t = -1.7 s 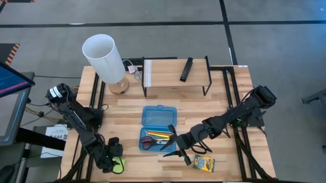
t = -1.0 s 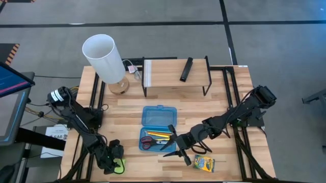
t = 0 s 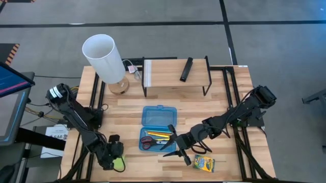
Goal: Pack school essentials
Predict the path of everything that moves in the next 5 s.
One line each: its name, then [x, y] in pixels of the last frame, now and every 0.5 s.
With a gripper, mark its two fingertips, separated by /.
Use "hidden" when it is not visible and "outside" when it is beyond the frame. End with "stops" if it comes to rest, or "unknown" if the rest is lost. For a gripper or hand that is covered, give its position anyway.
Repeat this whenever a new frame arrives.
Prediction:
green sticky note pad: [118, 163] [129, 155] [140, 147] [149, 141] stops
robot's left gripper: [120, 157]/[120, 157] [130, 150]/[130, 150] [148, 138]/[148, 138] [152, 137]/[151, 139] [154, 136]/[152, 142] [161, 150]/[158, 155] [160, 152]/[157, 157] stops
robot's right gripper: [163, 157]/[161, 150] [163, 156]/[160, 149] [163, 156]/[160, 149] [163, 156]/[161, 150] [167, 155]/[165, 148] [190, 156]/[190, 150] [197, 165]/[197, 157] [197, 169]/[198, 157] [185, 165]/[187, 154] [181, 161]/[184, 151] [187, 166]/[190, 154]

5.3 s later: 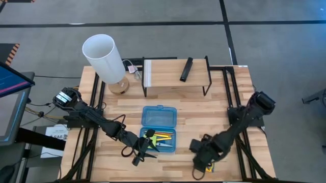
yellow crayon box: [204, 163] [204, 163] [204, 163] [204, 163] [204, 163] [203, 163] hidden hidden hidden hidden [164, 141]
robot's left gripper: [159, 153]/[157, 158] [159, 152]/[157, 157] [159, 152]/[156, 157] [159, 152]/[156, 157] [159, 152]/[156, 157] [159, 152]/[156, 157] [156, 150]/[154, 155] [145, 148]/[143, 154] [140, 147]/[139, 153] [133, 139]/[132, 145] [132, 138]/[130, 143]
robot's right gripper: [196, 163]/[200, 149] [201, 170]/[205, 156] [202, 170]/[206, 155] [201, 172]/[204, 158] [201, 171]/[205, 158] [200, 170]/[204, 157] [197, 170]/[199, 158] [190, 167]/[192, 156] [170, 152]/[171, 141] [164, 146]/[165, 136] [161, 147]/[162, 137]

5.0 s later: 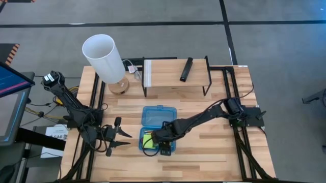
robot's left gripper: [132, 138]/[130, 143] [132, 138]/[130, 143] [132, 138]/[130, 143] [132, 136]/[131, 141] [132, 127]/[132, 132] [131, 121]/[132, 125] [133, 115]/[134, 118] [134, 112]/[135, 115] [137, 113]/[137, 113] [141, 112]/[141, 112] [143, 113]/[143, 113]
robot's right gripper: [161, 147]/[162, 137] [162, 148]/[163, 135] [161, 140]/[162, 127] [165, 137]/[166, 124] [170, 131]/[171, 120] [180, 116]/[180, 116] [182, 114]/[182, 114] [179, 114]/[179, 114] [179, 113]/[179, 113] [177, 113]/[177, 113] [176, 111]/[176, 111]

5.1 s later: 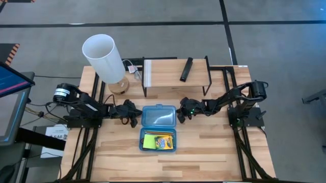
blue plastic pencil case: [158, 128] [158, 128] [157, 132] [157, 138] stops
robot's left gripper: [143, 113]/[143, 113] [144, 113]/[144, 113] [145, 114]/[146, 114] [142, 129]/[142, 129] [148, 143]/[148, 143] [148, 148]/[148, 148] [147, 148]/[147, 148] [149, 137]/[149, 137] [145, 114]/[145, 115] [132, 109]/[132, 109] [126, 105]/[126, 105]
robot's right gripper: [175, 111]/[175, 111] [173, 110]/[173, 110] [168, 113]/[168, 113] [164, 131]/[164, 131] [167, 139]/[167, 139] [162, 147]/[162, 147] [162, 144]/[162, 144] [162, 137]/[162, 137] [170, 125]/[170, 124] [189, 110]/[189, 110] [201, 103]/[201, 103]

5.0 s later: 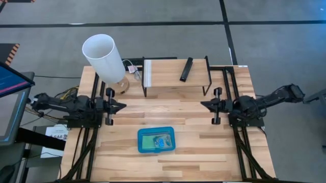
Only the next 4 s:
robot's left gripper: [126, 105]/[126, 105] [126, 105]/[126, 106] [127, 110]/[127, 110] [126, 113]/[126, 113] [126, 113]/[126, 113] [126, 113]/[126, 113] [127, 110]/[127, 110] stops
robot's right gripper: [201, 103]/[201, 103] [206, 96]/[206, 96] [206, 97]/[206, 97] [207, 96]/[207, 95] [207, 97]/[207, 97] [204, 99]/[204, 99] [204, 96]/[204, 95] stops

